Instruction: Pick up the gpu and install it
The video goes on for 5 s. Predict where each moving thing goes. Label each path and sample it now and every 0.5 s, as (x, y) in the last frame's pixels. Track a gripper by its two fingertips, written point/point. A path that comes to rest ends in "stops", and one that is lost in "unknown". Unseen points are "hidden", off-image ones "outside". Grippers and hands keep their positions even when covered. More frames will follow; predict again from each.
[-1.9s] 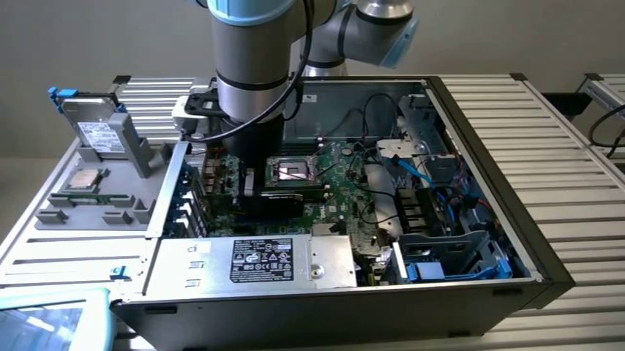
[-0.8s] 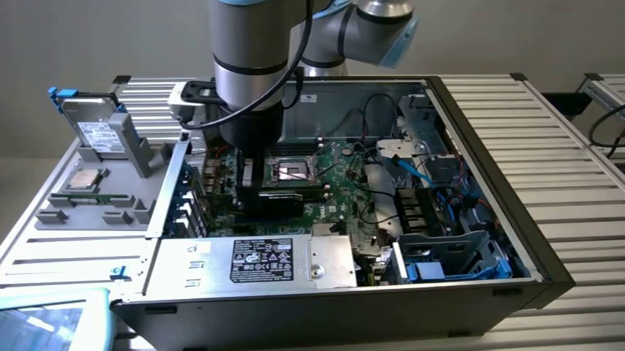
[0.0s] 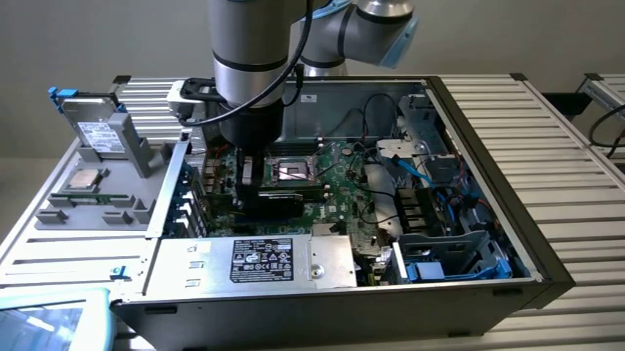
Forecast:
gripper: (254, 185)/(252, 204) (254, 185)/(252, 204) (254, 183)/(251, 202) (253, 181)/(251, 200) (253, 186)/(252, 195) stops

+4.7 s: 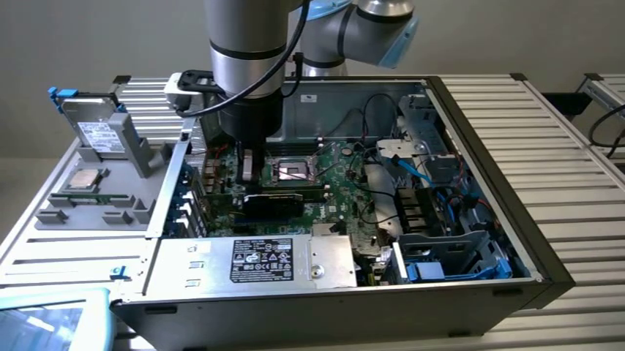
gripper: (254, 190)/(254, 191) (251, 189)/(251, 190) (249, 188)/(249, 188) (245, 187)/(245, 188) stops

